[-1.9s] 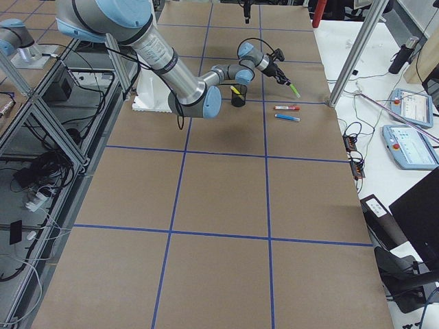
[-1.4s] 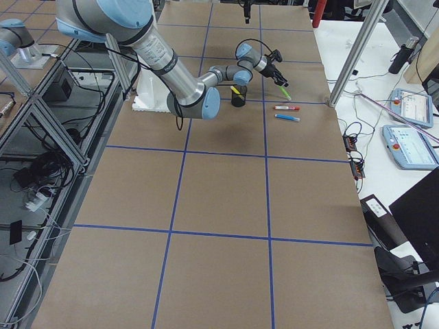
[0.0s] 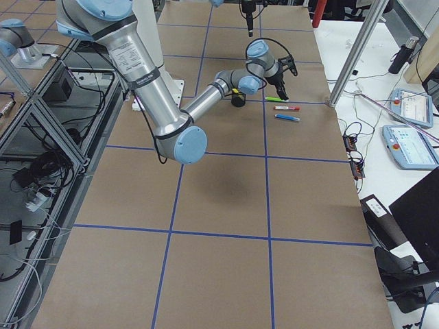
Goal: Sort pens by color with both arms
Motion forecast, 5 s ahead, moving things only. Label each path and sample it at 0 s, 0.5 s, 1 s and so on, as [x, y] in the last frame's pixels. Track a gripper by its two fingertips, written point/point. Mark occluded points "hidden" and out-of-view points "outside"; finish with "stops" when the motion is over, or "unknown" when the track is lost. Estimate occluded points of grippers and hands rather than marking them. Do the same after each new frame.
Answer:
yellow highlighter pen: [237, 93] [237, 93] [237, 93] [237, 93] [237, 93] [237, 93] [237, 93] [237, 93] [239, 91] [243, 86] [248, 80]
robot's left gripper: [250, 32]/[251, 39] [249, 52]/[251, 61] [242, 71]/[244, 82] [235, 79]/[237, 90] [235, 82]/[237, 90] [235, 82]/[237, 90] [235, 83]/[236, 90] [235, 84]/[236, 90] [235, 85]/[236, 89] [235, 85]/[235, 87] [239, 76]/[239, 78]
robot's right gripper: [284, 90]/[287, 105] [281, 129]/[283, 146] [277, 143]/[279, 161] [277, 144]/[279, 162] [278, 145]/[279, 162] [278, 144]/[280, 162] [278, 144]/[280, 162] [278, 144]/[280, 161] [278, 143]/[280, 161] [280, 141]/[281, 159] [281, 140]/[283, 157]

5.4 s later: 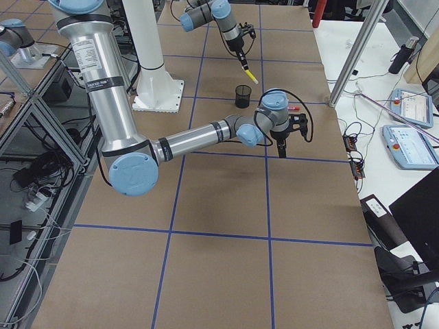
yellow highlighter pen: [251, 76] [268, 71] [278, 77] [288, 85] [287, 87] [286, 90] stops
robot's left gripper: [248, 66]/[249, 67] [267, 63]/[267, 65] [282, 76]/[283, 77] [283, 80]/[284, 81] [279, 76]/[283, 81] [268, 52]/[270, 60] [258, 22]/[256, 31] [247, 7]/[244, 13] outside/[243, 4] stops
robot's right gripper: [282, 139]/[283, 156] [283, 136]/[284, 154] [284, 133]/[284, 151] [284, 132]/[283, 150] [285, 132]/[283, 149] [282, 134]/[281, 151] [278, 161]/[280, 179] [258, 204]/[264, 226] [251, 214]/[258, 237] stops

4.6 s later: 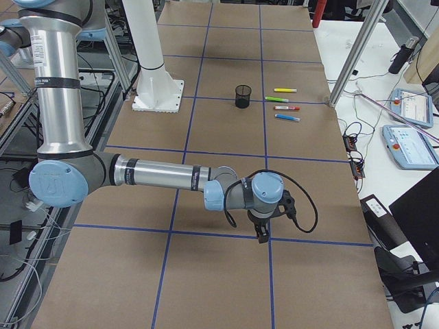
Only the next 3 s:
robot's right gripper: [252, 213]/[258, 237] [252, 214]/[258, 237] [251, 215]/[258, 238] [250, 216]/[256, 240] [250, 217]/[257, 241] [258, 203]/[263, 226] [252, 198]/[256, 222]

